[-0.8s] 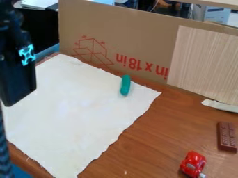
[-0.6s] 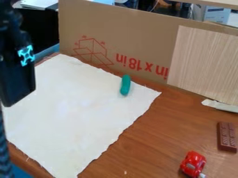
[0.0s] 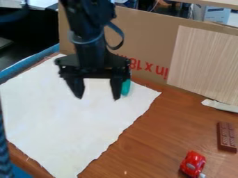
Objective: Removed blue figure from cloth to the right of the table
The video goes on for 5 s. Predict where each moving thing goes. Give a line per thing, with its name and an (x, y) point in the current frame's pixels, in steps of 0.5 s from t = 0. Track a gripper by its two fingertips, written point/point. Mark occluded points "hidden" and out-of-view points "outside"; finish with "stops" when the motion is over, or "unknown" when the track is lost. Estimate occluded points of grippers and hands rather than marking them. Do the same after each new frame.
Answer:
teal sausage-shaped toy: (126, 85) (126, 85) (126, 85) (126, 85) (126, 85) (126, 85) (126, 85) (124, 85) (125, 87) (132, 93) (138, 99)
black robot gripper: (80, 98)/(116, 100) (106, 75)/(135, 72) (103, 77)/(127, 75) (105, 90)/(127, 91) (110, 91)/(133, 92) (114, 82)/(136, 81) (112, 81)/(134, 80) (111, 85)/(131, 85) (114, 90)/(131, 91) (122, 96)/(138, 97) (130, 102)/(144, 103)

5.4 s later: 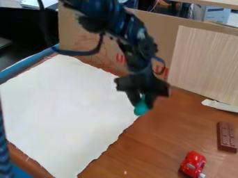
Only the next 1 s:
teal sausage-shaped toy: (143, 104) (150, 121) (157, 138)
black robot gripper: (136, 107)/(150, 109) (139, 123)/(159, 128) (142, 140)/(167, 148)

